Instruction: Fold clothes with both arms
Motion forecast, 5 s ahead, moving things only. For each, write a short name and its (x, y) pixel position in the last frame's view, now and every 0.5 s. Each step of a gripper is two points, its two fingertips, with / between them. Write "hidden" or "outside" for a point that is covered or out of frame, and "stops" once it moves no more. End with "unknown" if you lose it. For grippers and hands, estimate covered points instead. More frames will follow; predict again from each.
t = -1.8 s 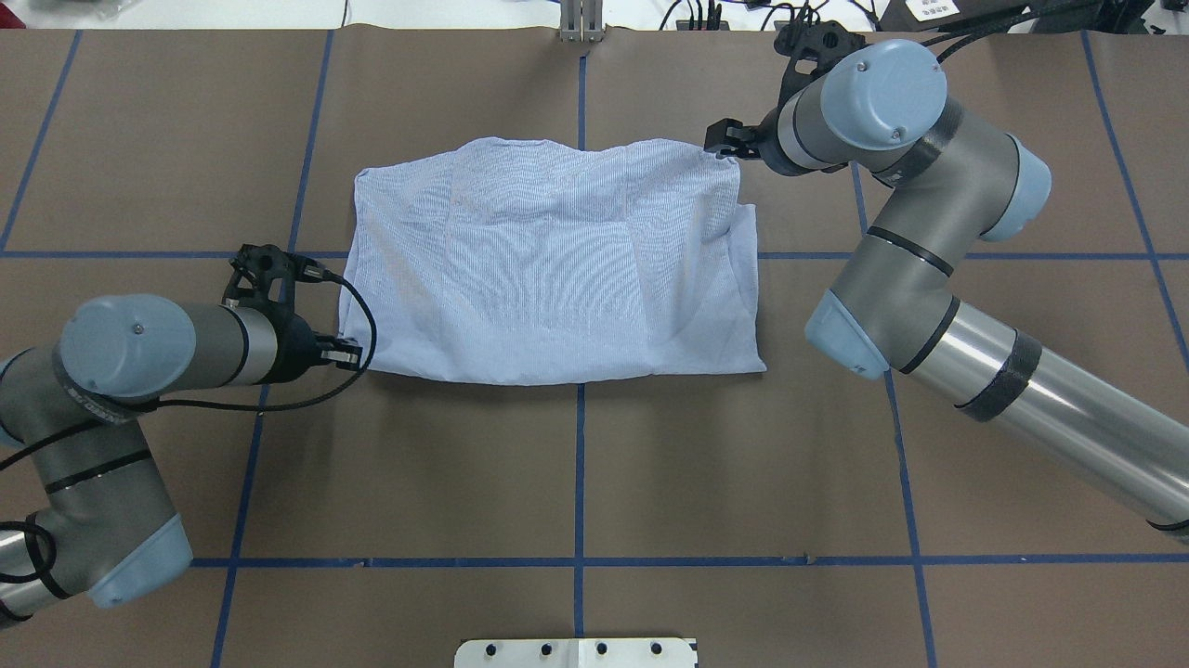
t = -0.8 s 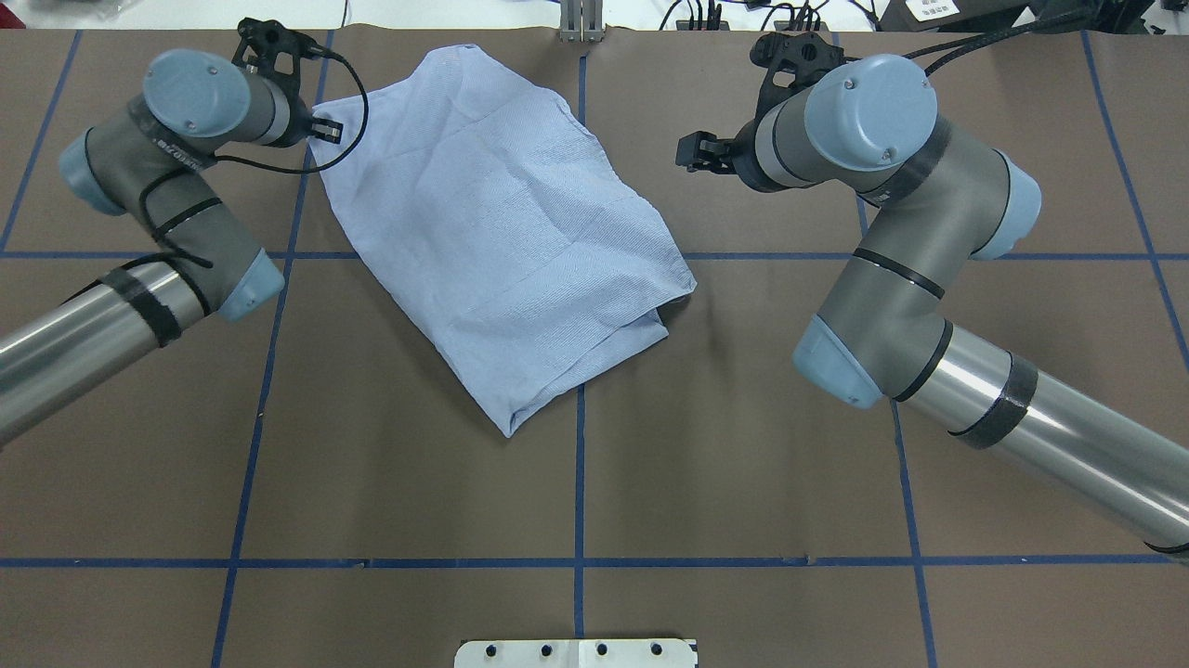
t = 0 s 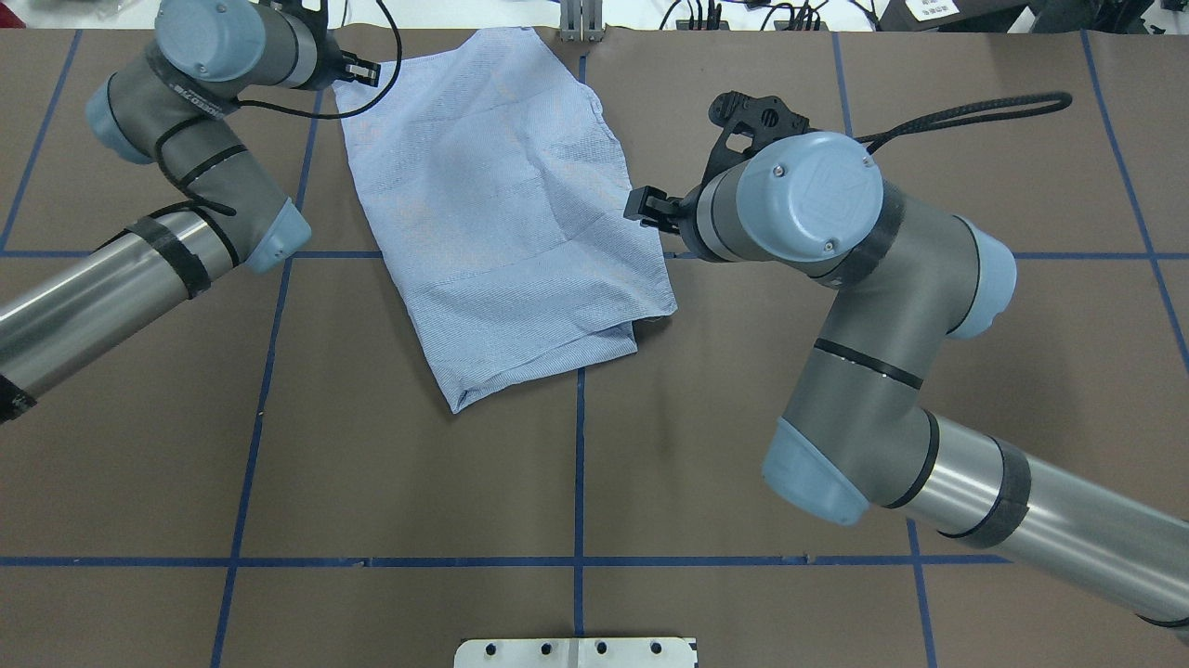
robot's left gripper: (347, 65)/(371, 73) (306, 71)/(367, 91) (306, 70)/(367, 91) (307, 71)/(369, 91) (307, 71)/(368, 92) (307, 72)/(368, 93) (314, 78)/(375, 98) (333, 197)/(390, 208) (371, 351)/(429, 348) (415, 395)/(461, 381) (450, 396)/(479, 385)
robot's right gripper: (647, 221)/(719, 245) (626, 291)/(691, 328) (618, 300)/(673, 342) (607, 298)/(655, 340) (601, 309)/(645, 347) (606, 323)/(620, 335) (603, 324)/(604, 325) stops

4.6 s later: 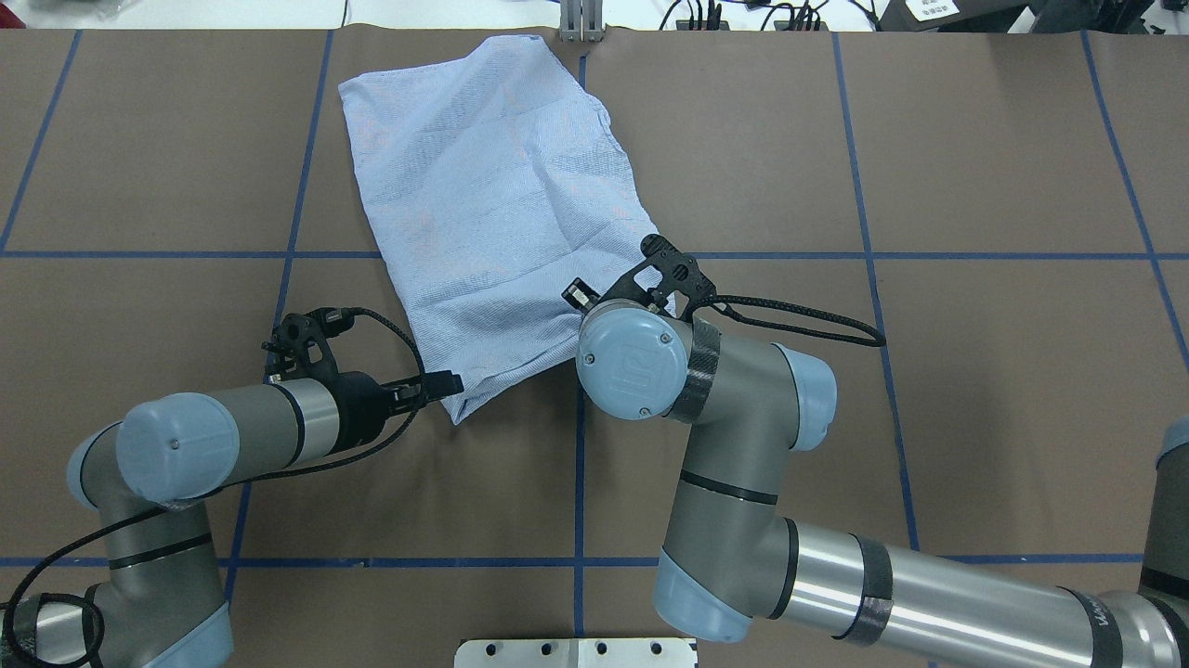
light blue striped shirt: (498, 217) (498, 217) (498, 217) (499, 218) (500, 219) (502, 222) (524, 247) (562, 317) (576, 352) (573, 340) (567, 316)
robot's left gripper: (419, 396)/(463, 383) (453, 396)/(482, 385) (453, 396)/(487, 383) (445, 392)/(486, 379) (445, 391)/(483, 379) (473, 388)/(477, 387) (489, 389)/(489, 389) (462, 422)/(463, 421) (460, 434)/(461, 434) (471, 349)/(472, 348) (479, 249)/(480, 248)
robot's right gripper: (607, 316)/(609, 318) (606, 316)/(608, 317) (605, 316)/(607, 317) (605, 315)/(606, 316) (607, 315)/(608, 316) (607, 315)/(609, 317) (627, 335)/(629, 336) (667, 430)/(669, 432) (682, 435)/(684, 437) (634, 345)/(636, 346) (617, 279)/(618, 280)

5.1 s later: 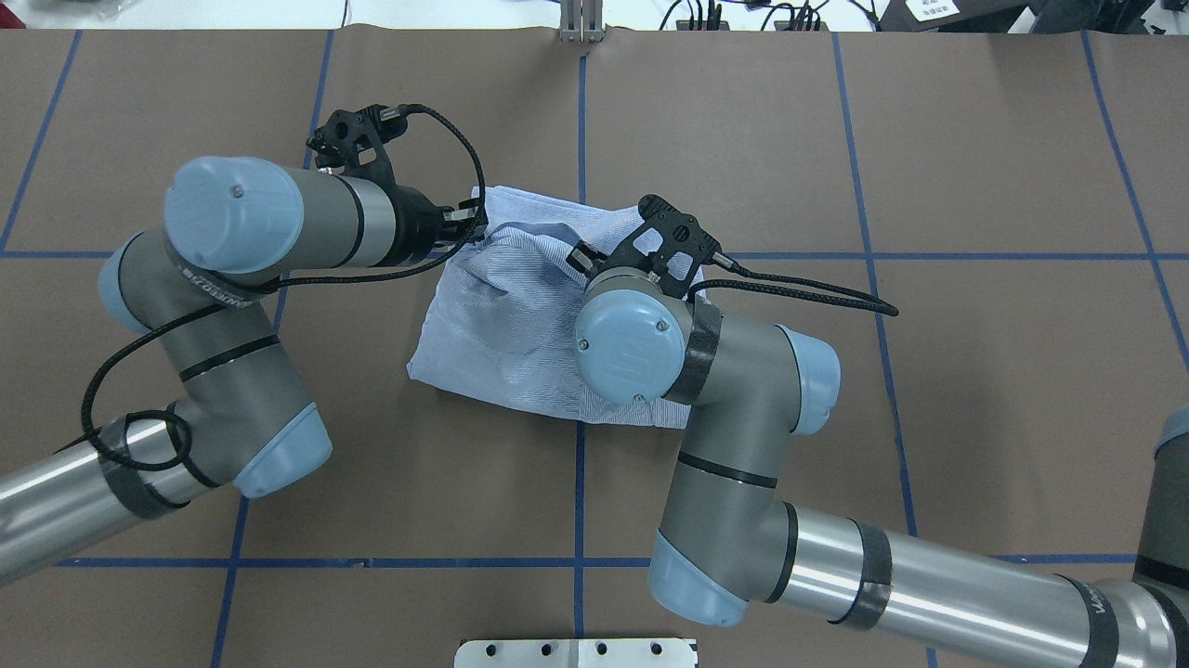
light blue striped shirt: (565, 310) (563, 291) (565, 276) stops
robot's left gripper: (480, 230)/(480, 230) (487, 198)/(488, 198) (501, 175)/(503, 175) (458, 148)/(506, 149) (365, 127)/(433, 142) (109, 74)/(192, 123) outside outside outside outside outside
robot's right gripper: (618, 271)/(620, 272) (618, 253)/(619, 254) (625, 232)/(628, 234) (622, 165)/(675, 190) (721, 115)/(797, 131) (1014, 86)/(1104, 72) outside outside outside outside outside

